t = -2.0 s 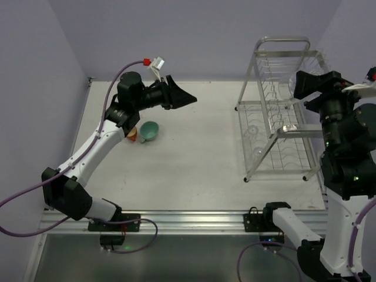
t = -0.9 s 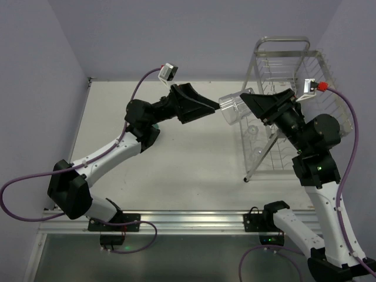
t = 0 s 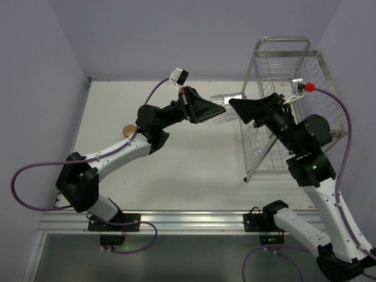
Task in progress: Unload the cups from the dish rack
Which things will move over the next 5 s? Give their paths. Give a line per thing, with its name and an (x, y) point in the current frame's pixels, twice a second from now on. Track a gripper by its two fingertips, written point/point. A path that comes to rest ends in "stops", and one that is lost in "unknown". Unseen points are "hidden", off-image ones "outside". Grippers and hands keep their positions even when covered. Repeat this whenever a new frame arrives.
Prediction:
large clear plastic cup: (227, 107) (195, 107) (166, 134) (157, 147) (156, 150) (156, 150) (156, 150) (156, 150) (156, 150) hidden hidden
robot's left gripper: (224, 107)/(224, 107) (197, 111)/(197, 111) (173, 140)/(174, 140) (163, 153)/(164, 153) (162, 153)/(165, 153) (156, 149)/(166, 150) (172, 124)/(187, 125) (211, 126)/(221, 132) (234, 131)/(243, 140) (240, 127)/(251, 135) (246, 124)/(257, 133)
robot's right gripper: (231, 100)/(239, 100) (242, 101)/(255, 99) (223, 110)/(239, 107) (225, 114)/(242, 109) (227, 119)/(245, 115) (230, 122)/(249, 117) (242, 125)/(260, 120) (252, 130)/(270, 125) (258, 135)/(277, 129) (264, 140)/(282, 135) (264, 141)/(282, 136)

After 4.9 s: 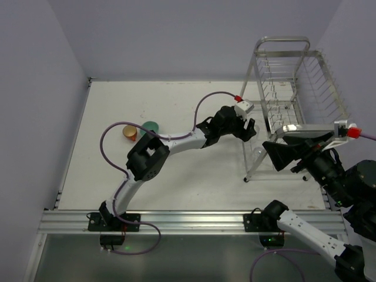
small clear plastic cup: (251, 133) (251, 133) (251, 132) (250, 131) (241, 117) (203, 111) (180, 115) (168, 121) (166, 124) (165, 125) (163, 123)
robot's left gripper: (245, 124)/(256, 133) (249, 127)/(259, 136) (253, 127)/(260, 133) (253, 127)/(260, 133) (247, 111)/(256, 117) (193, 104)/(203, 108) (159, 98)/(164, 98) (168, 120)/(163, 114) (167, 124)/(162, 117) (167, 125)/(161, 119) (165, 122)/(158, 116)
robot's right gripper: (264, 141)/(282, 136) (265, 142)/(283, 137) (266, 144)/(284, 138) (268, 145)/(286, 140) (267, 144)/(286, 139) (246, 133)/(263, 127) (211, 125)/(225, 118) (196, 117)/(204, 115) (171, 126)/(180, 125) (161, 130)/(168, 128) (162, 124)/(163, 123)

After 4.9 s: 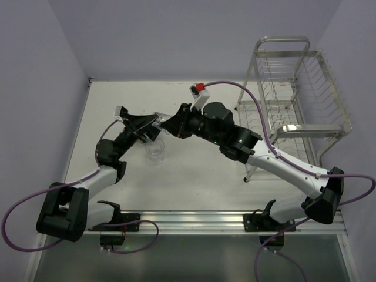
small clear plastic cup: (163, 123) (163, 122) (163, 119) (165, 115) (161, 121) (154, 137) (154, 144) (154, 149) stops
robot's left gripper: (165, 122)/(159, 116) (163, 121)/(156, 115) (167, 131)/(158, 124) (152, 121)/(153, 116) (109, 117)/(123, 105) (96, 129)/(111, 114) (95, 129)/(111, 115) (95, 131)/(111, 117) (96, 131)/(111, 118) (97, 131)/(113, 118) (106, 127)/(121, 116)
robot's right gripper: (162, 124)/(163, 124) (160, 121)/(161, 121) (162, 115)/(162, 115) (169, 114)/(169, 114) (156, 112)/(156, 112) (151, 135)/(151, 135) (146, 139)/(146, 139) (146, 146)/(146, 146) (146, 150)/(147, 149) (146, 147)/(151, 144) (153, 126)/(159, 123)

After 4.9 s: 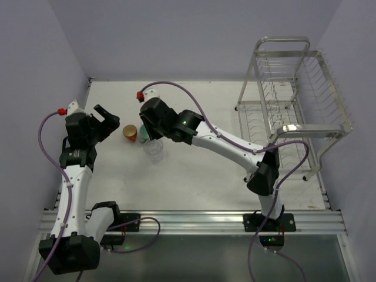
small clear plastic cup: hidden hidden (257, 155) (257, 155) (257, 155) (257, 155) (257, 155) (257, 155) (256, 154) (255, 147) (243, 123)
robot's left gripper: (102, 130)/(117, 118) (151, 120)/(167, 117) (208, 132)/(223, 141) (241, 140)/(250, 156) (249, 147)/(253, 164) (254, 147)/(256, 163) (255, 147)/(256, 162) (257, 147)/(258, 162) (259, 147)/(261, 160) (260, 148)/(261, 158) (247, 115)/(251, 122)
robot's right gripper: (149, 131)/(154, 128) (193, 111)/(200, 109) (237, 125)/(244, 124) (254, 130)/(260, 130) (259, 134)/(264, 134) (265, 138)/(270, 137) (265, 138)/(268, 138) (261, 139)/(264, 138) stops

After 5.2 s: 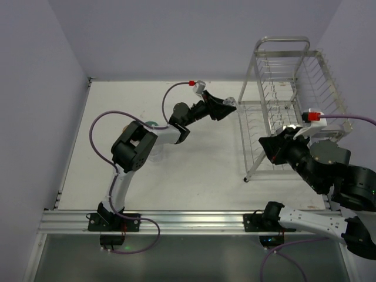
small clear plastic cup: (230, 105) (196, 108) (173, 110) (167, 123) (164, 126) (163, 125) (162, 124) (163, 123) (166, 116) (164, 102) (149, 131)
robot's left gripper: (233, 104)/(236, 108) (192, 111)/(192, 106) (168, 105)/(165, 108) (166, 117)/(164, 124) (165, 119)/(163, 128) (165, 117)/(163, 125) (165, 116)/(163, 124) (168, 117)/(164, 130) (155, 120)/(158, 141) (104, 117)/(123, 112) (81, 143)/(101, 128)
robot's right gripper: (259, 138)/(261, 138) (231, 132)/(233, 131) (198, 124)/(205, 125) (187, 117)/(188, 122) (181, 123)/(180, 127) (177, 124)/(176, 128) (169, 121)/(167, 124) (168, 123)/(167, 123) (170, 110)/(170, 110) (156, 99)/(156, 100) (142, 132)/(143, 131)

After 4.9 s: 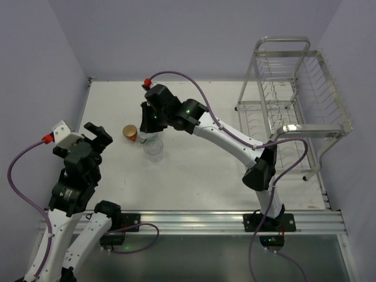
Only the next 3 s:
small clear plastic cup: (149, 130) (152, 140) (153, 146) stops
robot's left gripper: (81, 142)/(101, 127) (82, 143)/(102, 128) (85, 142)/(105, 129) (89, 142)/(108, 130) (93, 139)/(112, 129) (113, 140)/(132, 132) (118, 143)/(137, 135)
robot's right gripper: (142, 129)/(142, 129) (145, 142)/(145, 142) (148, 148)/(148, 148) (143, 147)/(152, 144) (146, 135)/(168, 127) (182, 160)/(203, 149) (201, 166)/(222, 157)

